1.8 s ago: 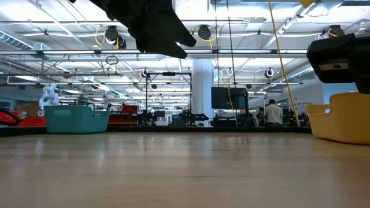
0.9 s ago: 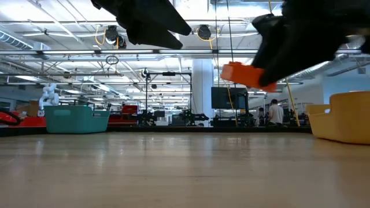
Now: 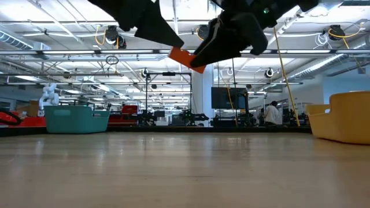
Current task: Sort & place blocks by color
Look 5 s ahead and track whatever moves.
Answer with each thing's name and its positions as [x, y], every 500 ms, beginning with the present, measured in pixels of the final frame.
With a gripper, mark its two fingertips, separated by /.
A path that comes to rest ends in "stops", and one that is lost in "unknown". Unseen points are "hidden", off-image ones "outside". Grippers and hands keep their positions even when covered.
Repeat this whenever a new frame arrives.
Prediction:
orange block: [187, 60] [183, 59] [182, 55] [180, 54] [178, 59] [166, 73] [157, 64] hidden hidden hidden hidden
robot's left gripper: [177, 41]/[182, 45] [176, 52]/[180, 56] [174, 54]/[179, 57] [175, 55]/[178, 56] [175, 59]/[177, 60] [162, 72]/[165, 74] [152, 66]/[157, 66] [86, 46]/[81, 35] outside outside outside
robot's right gripper: [192, 65]/[191, 63] [185, 62]/[185, 60] [182, 60]/[181, 58] [182, 60]/[181, 58] [183, 61]/[181, 57] [200, 84]/[197, 77] [198, 84]/[195, 81] [213, 113]/[210, 105] [214, 114]/[212, 108] [219, 113]/[214, 114] [231, 124]/[225, 124]

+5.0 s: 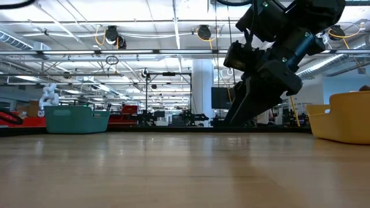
robot's left gripper: outside outside [132, 66]/[131, 62] [185, 30]/[185, 30] [178, 22]/[178, 22] [146, 33]/[146, 33] [110, 43]/[110, 43] [103, 45]/[103, 45] [99, 46]/[99, 46] [99, 60]/[99, 60] [101, 64]/[101, 64]
robot's right gripper: [231, 124]/[225, 124] [214, 93]/[210, 98] [222, 38]/[216, 50] [236, 7]/[230, 23] [234, 21]/[233, 22] [248, 44]/[248, 44] [270, 44]/[270, 44] [297, 38]/[297, 38] [296, 40]/[296, 40] [281, 54]/[281, 54] [302, 103]/[302, 103]

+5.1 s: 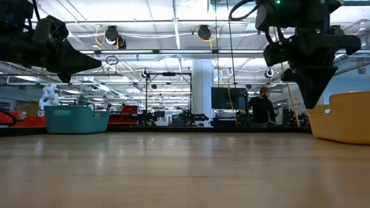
robot's left gripper: [101, 64]/[101, 64] [101, 64]/[101, 64] [101, 64]/[101, 64] [101, 64]/[101, 64] [101, 62]/[101, 62] [101, 60]/[101, 60] [101, 60]/[101, 60] [100, 53]/[100, 53] [98, 47]/[98, 47] [95, 49]/[95, 49] [87, 47]/[87, 47]
robot's right gripper: [309, 108]/[309, 108] [355, 109]/[355, 109] [327, 101]/[327, 101] [367, 107]/[367, 107] [306, 93]/[306, 93] [282, 63]/[282, 63] [292, 54]/[292, 54] [293, 54]/[293, 54] [294, 56]/[294, 56] [298, 56]/[298, 56] [299, 56]/[299, 56]

